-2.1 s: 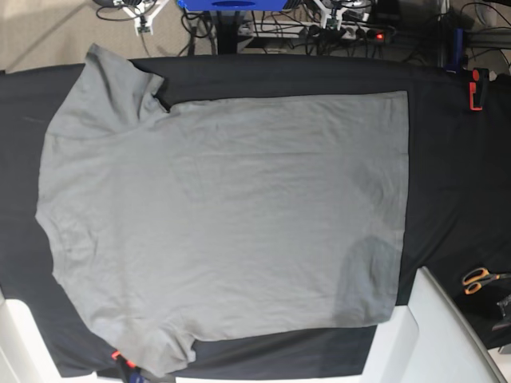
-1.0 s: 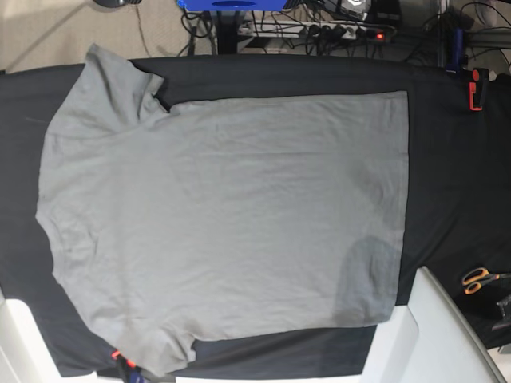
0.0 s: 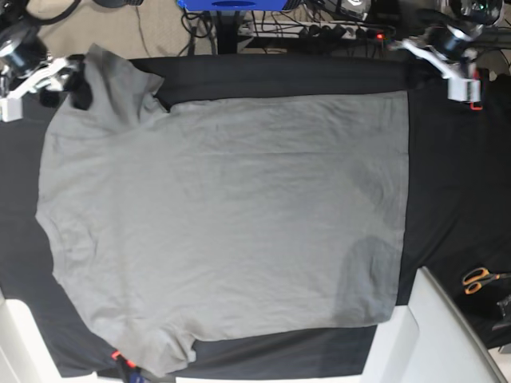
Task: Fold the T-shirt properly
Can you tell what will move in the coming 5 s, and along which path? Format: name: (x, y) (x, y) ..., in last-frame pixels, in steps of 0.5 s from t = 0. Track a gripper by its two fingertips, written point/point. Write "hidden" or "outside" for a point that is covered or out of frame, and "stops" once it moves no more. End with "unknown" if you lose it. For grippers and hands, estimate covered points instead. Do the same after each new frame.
gray T-shirt: (217, 214) (217, 214) (217, 214) (217, 214) (217, 214) (217, 214) (217, 214) (217, 214) (217, 217) (218, 228) (219, 242)
robot's left gripper: (413, 88)/(410, 88) (453, 73)/(450, 73) (446, 77)/(442, 77) (427, 84)/(406, 87) (417, 95)/(399, 102) (402, 106)/(386, 113) (394, 111)/(379, 119) (384, 110)/(384, 111) (386, 115)/(386, 115) (394, 154)/(393, 154) (376, 180)/(375, 181)
robot's right gripper: (83, 113)/(57, 110) (79, 97)/(59, 86) (102, 95)/(91, 91) (100, 87)/(100, 87) (95, 88)/(94, 88) (96, 88)/(95, 88) (96, 88)/(95, 88) (96, 88)/(95, 88) (91, 102)/(90, 102) (74, 160)/(73, 160) (75, 198)/(75, 198)

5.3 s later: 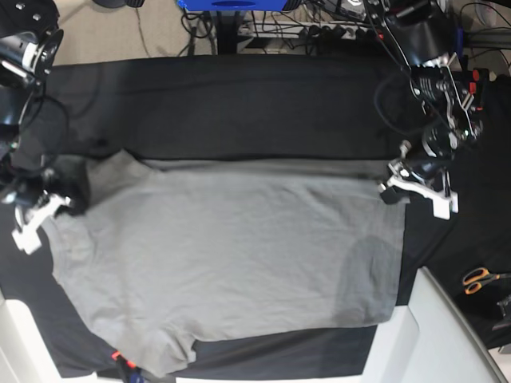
robot's left gripper: (385, 199)/(384, 200) (371, 211)/(370, 211) (377, 228)/(376, 228) (379, 224)/(378, 224) (386, 235)/(383, 237) (462, 207)/(433, 225) (436, 150)/(408, 163) (434, 144)/(406, 157) (430, 143)/(403, 157) (410, 165)/(391, 187) (403, 186)/(388, 210)
robot's right gripper: (81, 211)/(80, 211) (92, 236)/(91, 236) (103, 253)/(103, 252) (103, 254)/(102, 253) (85, 270)/(79, 265) (38, 241)/(26, 226) (55, 190)/(51, 170) (48, 211)/(47, 190) (61, 205)/(60, 204) stops

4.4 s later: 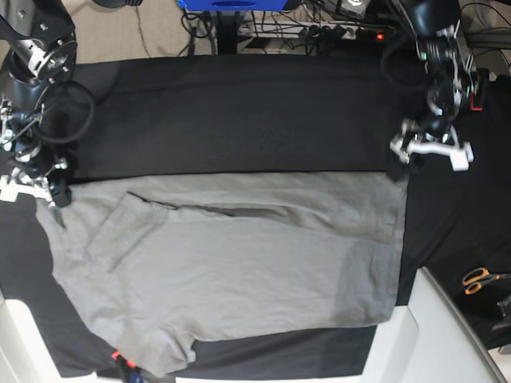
gray T-shirt: (220, 257) (220, 257) (222, 255) (221, 245) (215, 217) (210, 184) (212, 178) stops
robot's left gripper: (413, 157)/(394, 178) (403, 185)/(387, 209) (393, 184)/(392, 185) (400, 165)/(399, 166) (405, 139)/(404, 140) (405, 108)/(404, 109) (405, 96)/(404, 96) (406, 97)/(405, 97) (406, 97)/(406, 97) (469, 93)/(455, 107) (483, 168)/(462, 173)
robot's right gripper: (61, 204)/(61, 203) (60, 202)/(60, 201) (60, 202)/(60, 201) (58, 190)/(58, 189) (40, 156)/(40, 155) (34, 123)/(34, 122) (35, 120)/(34, 119) (43, 108)/(42, 107) (44, 106)/(40, 99) (10, 115)/(2, 96) (25, 245)/(8, 233)

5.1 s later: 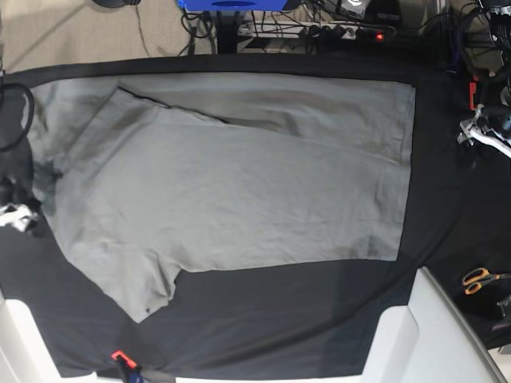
robot's left gripper: (483, 164)/(462, 169) (482, 157)/(461, 162) (478, 156)/(457, 161) (475, 155)/(454, 161) (475, 155)/(454, 161) (475, 155)/(455, 161) (475, 149)/(455, 155) (476, 151)/(456, 158) (477, 151)/(457, 158) (458, 206)/(437, 213) (428, 230)/(402, 242)
robot's right gripper: (38, 240)/(20, 228) (65, 229)/(44, 219) (54, 223)/(53, 223) (59, 226)/(58, 226) (45, 212)/(44, 211) (49, 207)/(31, 199) (78, 260)/(52, 251) (86, 247)/(62, 237) (97, 246)/(85, 242) (89, 252)/(88, 252) (87, 250)/(87, 250)

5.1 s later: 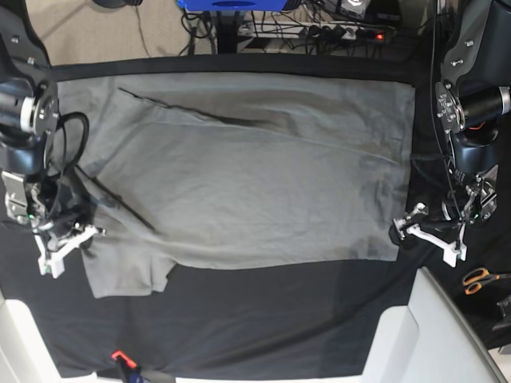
robot's left gripper: (428, 225)/(395, 241) (412, 223)/(380, 240) (391, 218)/(390, 219) (401, 193)/(400, 193) (438, 189)/(412, 203) (418, 224)/(390, 237) (407, 225)/(388, 235) (396, 230)/(394, 230) (407, 259)/(405, 259) (412, 273)/(411, 273) (413, 271)/(411, 272)
robot's right gripper: (87, 249)/(86, 248) (83, 253)/(82, 253) (83, 252)/(82, 252) (84, 248)/(83, 248) (90, 243)/(89, 243) (91, 246)/(90, 245) (90, 246)/(89, 245) (90, 246)/(89, 245) (82, 274)/(81, 274) (87, 285)/(86, 285) (84, 287)/(83, 287)

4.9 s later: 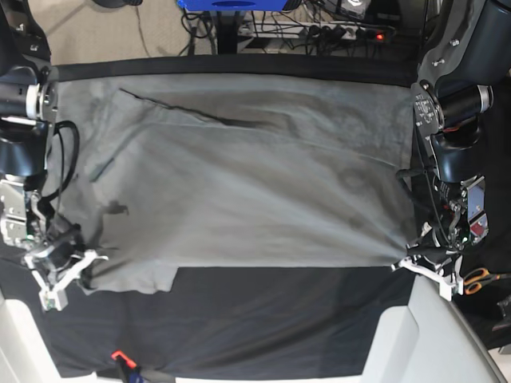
gray T-shirt: (221, 174) (221, 175) (220, 174) (219, 169) (219, 167) (219, 165) (218, 160) (217, 148) (219, 144) (219, 141) (219, 138)
robot's left gripper: (413, 272)/(411, 272) (415, 270)/(414, 271) (412, 259)/(410, 260) (414, 251)/(413, 251) (410, 235)/(409, 235) (413, 238)/(412, 238) (413, 214)/(412, 214) (413, 190)/(412, 190) (409, 182)/(408, 182) (413, 178)/(412, 177) (414, 168)/(412, 167)
robot's right gripper: (88, 287)/(87, 287) (73, 266)/(72, 266) (78, 278)/(77, 278) (92, 271)/(91, 271) (87, 271)/(86, 271) (91, 268)/(90, 268) (88, 247)/(87, 247) (80, 212)/(79, 213) (87, 188)/(86, 189) (80, 185)/(79, 186) (78, 171)/(77, 171)

